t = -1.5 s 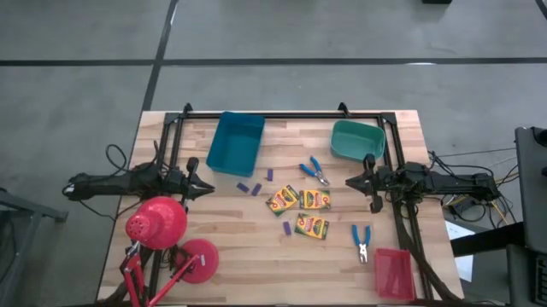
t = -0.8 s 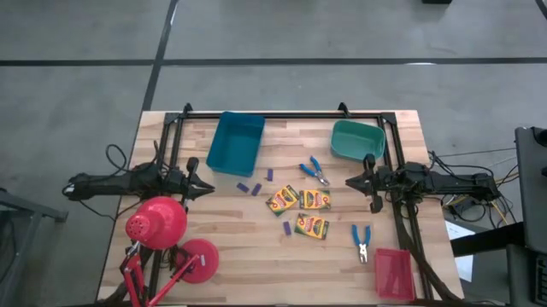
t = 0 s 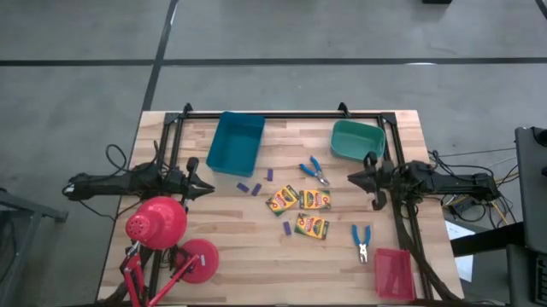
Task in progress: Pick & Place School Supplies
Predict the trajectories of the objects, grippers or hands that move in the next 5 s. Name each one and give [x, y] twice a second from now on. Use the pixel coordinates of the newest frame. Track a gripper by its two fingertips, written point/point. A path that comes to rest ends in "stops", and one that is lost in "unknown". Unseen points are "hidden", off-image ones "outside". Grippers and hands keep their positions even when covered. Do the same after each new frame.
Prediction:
robot's right gripper: [348, 179]/[347, 177] [343, 182]/[342, 181] [340, 174]/[340, 173] [341, 162]/[341, 162] [329, 150]/[329, 150] [317, 149]/[317, 149] [315, 155]/[318, 152] [315, 156]/[322, 150] [310, 158]/[317, 153] [311, 163]/[317, 158] [314, 168]/[319, 164]

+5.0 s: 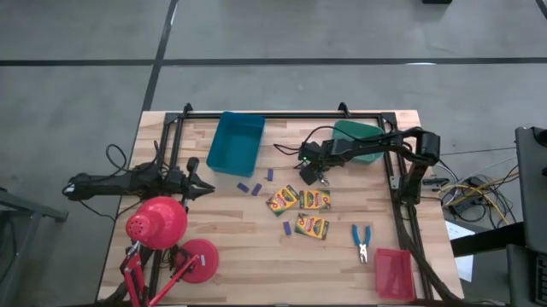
blue-handled cutting pliers: [315, 172] [318, 174] [325, 165] [331, 157] [344, 150] [359, 145] [359, 142] [358, 142] [357, 145] [356, 148] [355, 150]
robot's right gripper: [314, 168]/[319, 164] [315, 168]/[317, 166] [315, 166]/[316, 165] [312, 155]/[314, 154] [336, 143]/[338, 142] [354, 138]/[356, 137] [352, 136]/[354, 135] [351, 134]/[352, 133] [350, 139]/[352, 138] [350, 146]/[352, 144] [349, 148]/[351, 146]

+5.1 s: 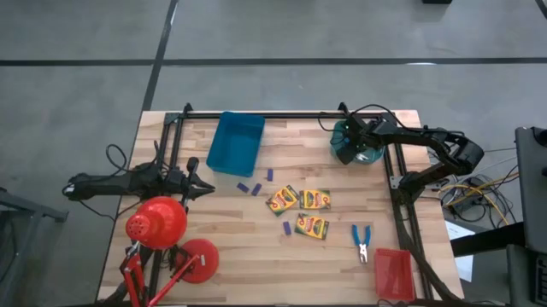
robot's right gripper: [349, 148]/[352, 146] [346, 141]/[350, 138] [348, 139]/[353, 136] [344, 166]/[349, 163] [346, 196]/[352, 194] [347, 223]/[354, 220] [354, 230]/[361, 228] [352, 234]/[358, 232] stops

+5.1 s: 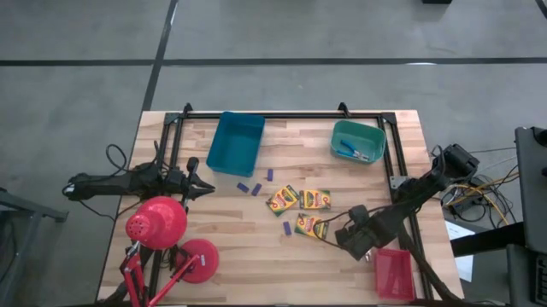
blue-handled combination pliers: [363, 242] hidden hidden [362, 153] [361, 147] [359, 147] [358, 149] [356, 149] stops
robot's right gripper: [354, 235]/[356, 234] [360, 209]/[362, 208] [356, 173]/[358, 171] [349, 151]/[351, 149] [347, 143]/[348, 141] [349, 140]/[350, 138] [349, 145]/[351, 143] [348, 150]/[349, 149] [348, 151]/[350, 150] [347, 146]/[350, 143] [345, 147]/[349, 144]

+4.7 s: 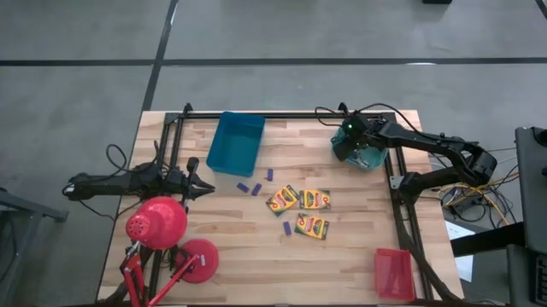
robot's right gripper: [344, 142]/[348, 140] [343, 147]/[347, 144] [337, 147]/[341, 143] [334, 171]/[338, 164] [342, 176]/[347, 167] [341, 171]/[346, 162] [333, 166]/[337, 159] [313, 176]/[316, 170] [306, 182]/[308, 177] [293, 182]/[295, 179] [286, 185]/[288, 183]

